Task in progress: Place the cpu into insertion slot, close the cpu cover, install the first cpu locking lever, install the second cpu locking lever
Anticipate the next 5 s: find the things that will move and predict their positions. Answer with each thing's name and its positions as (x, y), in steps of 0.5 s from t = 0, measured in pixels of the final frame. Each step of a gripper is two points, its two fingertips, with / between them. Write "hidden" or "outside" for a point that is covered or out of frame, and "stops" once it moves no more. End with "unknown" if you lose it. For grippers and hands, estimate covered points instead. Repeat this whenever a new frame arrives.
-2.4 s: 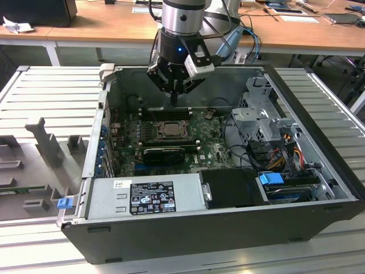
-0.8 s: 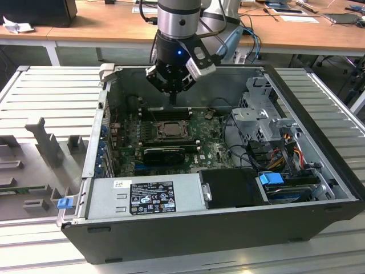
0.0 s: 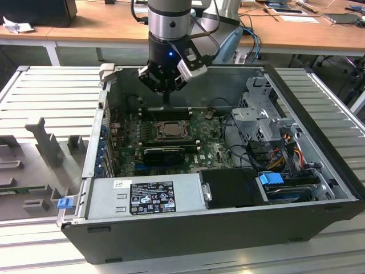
gripper: (166, 104)/(166, 104) (165, 103)/(165, 103) (162, 103)/(162, 103) (153, 104)/(153, 104) (150, 106)/(150, 106) (150, 109)/(150, 109) (149, 109)/(149, 109) (148, 110)/(148, 110) (146, 111)/(146, 111) (144, 111)/(144, 111) (143, 112)/(143, 112)

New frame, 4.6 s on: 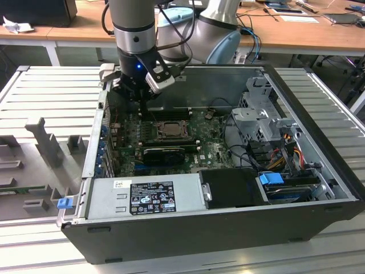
first metal cpu locking lever: (152, 114) (152, 114) (152, 114) (152, 113) (153, 113) (159, 114) (167, 115) stops
gripper: (144, 111)/(144, 111) (143, 112)/(142, 112) (142, 112)/(141, 112) (142, 110)/(142, 110) (144, 108)/(144, 108) (150, 108)/(150, 108) (157, 108)/(157, 108) (157, 108)/(157, 108) (157, 108)/(157, 108) (157, 107)/(157, 107) (162, 111)/(162, 111)

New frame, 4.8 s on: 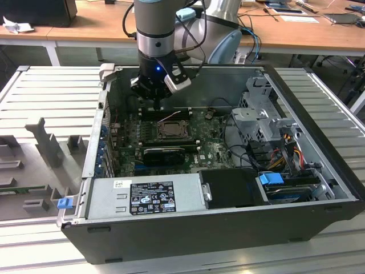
gripper: (158, 109)/(158, 109) (164, 111)/(164, 111) (167, 113)/(166, 113) (170, 114)/(170, 114) (173, 115)/(172, 115) (175, 115)/(175, 115) (176, 116)/(176, 116) (176, 117)/(176, 117) stops

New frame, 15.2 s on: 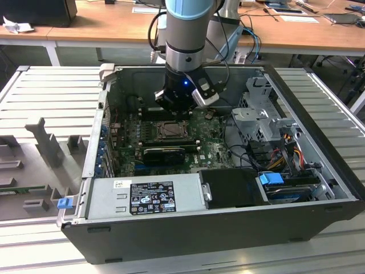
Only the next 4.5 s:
gripper: (179, 121)/(178, 121) (179, 121)/(179, 121) (179, 121)/(179, 121) (179, 125)/(179, 125) (179, 126)/(179, 126) (180, 130)/(179, 130) (177, 134)/(177, 134) (167, 135)/(167, 135) (165, 138)/(165, 138) (164, 139)/(163, 139)

